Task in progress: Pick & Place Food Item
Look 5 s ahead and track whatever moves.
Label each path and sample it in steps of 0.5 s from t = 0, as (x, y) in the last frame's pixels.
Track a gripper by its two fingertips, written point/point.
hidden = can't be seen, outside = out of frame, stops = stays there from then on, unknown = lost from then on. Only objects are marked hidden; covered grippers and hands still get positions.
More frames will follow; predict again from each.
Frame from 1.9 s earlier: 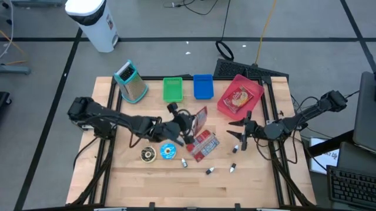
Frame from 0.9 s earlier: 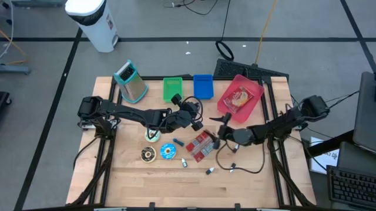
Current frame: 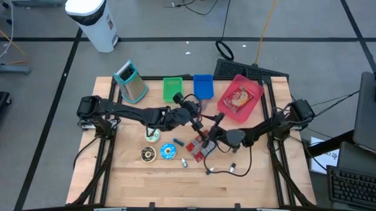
red snack packet: (201, 107) (207, 110) (203, 112) (205, 110) (206, 109) (210, 111) (213, 114) (213, 113) (211, 115) (207, 115) (206, 115)
robot's left gripper: (201, 103)/(201, 103) (206, 111)/(206, 111) (203, 102)/(203, 102) (207, 101)/(207, 101) (208, 101)/(208, 101) (209, 103)/(209, 103) (207, 103)/(207, 103) (206, 104)/(206, 104) (206, 104)/(206, 104) (205, 104)/(205, 104) (204, 100)/(204, 100)
robot's right gripper: (194, 127)/(201, 116) (196, 128)/(201, 117) (200, 129)/(207, 118) (203, 122)/(212, 113) (202, 122)/(211, 112) (207, 117)/(217, 108) (213, 118)/(224, 109) (218, 115)/(229, 106) (215, 114)/(227, 104) (212, 120)/(220, 109) (202, 123)/(206, 112)

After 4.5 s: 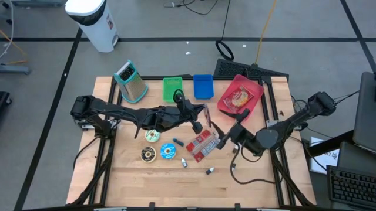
red snack packet: (207, 115) (206, 115) (205, 115) (204, 114) (209, 114) (213, 116) (216, 118) (227, 108) (239, 92) (240, 91) (238, 96)
robot's left gripper: (205, 104)/(205, 104) (204, 100)/(204, 100) (205, 98)/(205, 98) (207, 104)/(207, 104) (209, 109)/(209, 109) (211, 113)/(211, 113) (211, 117)/(212, 119) (196, 109)/(199, 119) (189, 109)/(192, 119) (168, 106)/(171, 115) (167, 108)/(170, 116)
robot's right gripper: (212, 120)/(220, 109) (202, 123)/(206, 112) (199, 119)/(205, 109) (204, 122)/(209, 112) (210, 122)/(215, 113) (215, 118)/(218, 112) (218, 122)/(218, 121) (236, 103)/(236, 103) (244, 89)/(245, 89) (241, 87)/(241, 87) (238, 94)/(239, 94)

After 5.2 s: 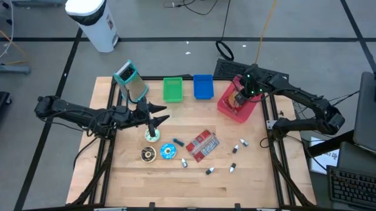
small gray bottle with white cap: (244, 142) (244, 142) (244, 142) (244, 142) (244, 142) (244, 142) (244, 142) (243, 142) (226, 136) (214, 130) (209, 126)
robot's left gripper: (167, 108)/(170, 116) (167, 108)/(170, 116) (167, 108)/(170, 116) (167, 108)/(170, 116) (167, 108)/(170, 116) (167, 108)/(170, 116) (167, 108)/(170, 116) (167, 108)/(170, 116) (173, 106)/(176, 114) (186, 113)/(187, 122) (203, 122)/(203, 131)
robot's right gripper: (240, 93)/(240, 93) (241, 92)/(244, 90) (240, 87)/(245, 82) (225, 109)/(227, 104) (244, 136)/(247, 131) (242, 145)/(245, 140) (242, 146)/(245, 142) (243, 146)/(244, 144) (223, 137)/(224, 135) (210, 130)/(209, 127) (206, 126)/(206, 123)

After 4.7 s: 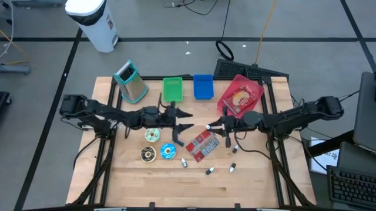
small gray bottle with white cap: (210, 127) (209, 125) (209, 125) (209, 125) (209, 125) (209, 124) (205, 119) (193, 104) (174, 87) hidden hidden
robot's left gripper: (193, 117)/(194, 125) (206, 120)/(207, 130) (207, 119)/(207, 129) (207, 120)/(207, 129) (207, 119)/(208, 129) (208, 122)/(208, 126) (208, 122)/(208, 124) (194, 101)/(195, 103) (170, 85)/(172, 85) (171, 86)/(173, 87) (170, 85)/(177, 89)
robot's right gripper: (207, 129)/(207, 126) (206, 127)/(206, 124) (206, 126)/(206, 124) (206, 126)/(206, 124) (206, 126)/(206, 124) (206, 126)/(206, 124) (206, 127)/(206, 123) (212, 123)/(212, 115) (216, 117)/(217, 109) (215, 118)/(216, 111) (215, 119)/(216, 112)

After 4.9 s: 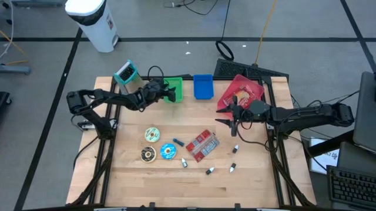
small dark bottle with white cap: (235, 149) (235, 149) (235, 149) (233, 149) (225, 141) (216, 132) (214, 130) (211, 128) stops
robot's left gripper: (169, 85)/(176, 88) (176, 87)/(182, 93) (180, 94)/(185, 102) (181, 97)/(185, 105) (183, 103)/(187, 111) (195, 113)/(197, 125) (215, 122)/(214, 135) (215, 123)/(215, 133) (215, 125)/(215, 129) (214, 126)/(214, 126) (213, 126)/(213, 126)
robot's right gripper: (215, 119)/(216, 112) (219, 133)/(218, 126) (235, 150)/(233, 144) (235, 152)/(233, 147) (220, 144)/(220, 142) (216, 129)/(216, 126) (209, 130)/(209, 128) stops

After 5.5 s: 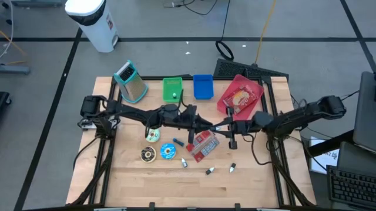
small dark bottle with white cap: (214, 128) (212, 125) (212, 123) (213, 121) (212, 119) (212, 117) (203, 103) (190, 90) hidden hidden hidden
robot's left gripper: (212, 124)/(212, 127) (212, 119)/(213, 125) (211, 118)/(214, 123) (212, 120)/(214, 125) (212, 121)/(213, 124) (212, 121)/(212, 122) (209, 108)/(210, 109) (182, 85)/(184, 87) (175, 87)/(177, 88) stops
robot's right gripper: (212, 131)/(212, 128) (212, 129)/(212, 126) (207, 124)/(207, 122) (206, 122)/(207, 119) (206, 121)/(206, 118) (206, 121)/(206, 117) (217, 113)/(221, 106) (224, 114)/(228, 108) stops

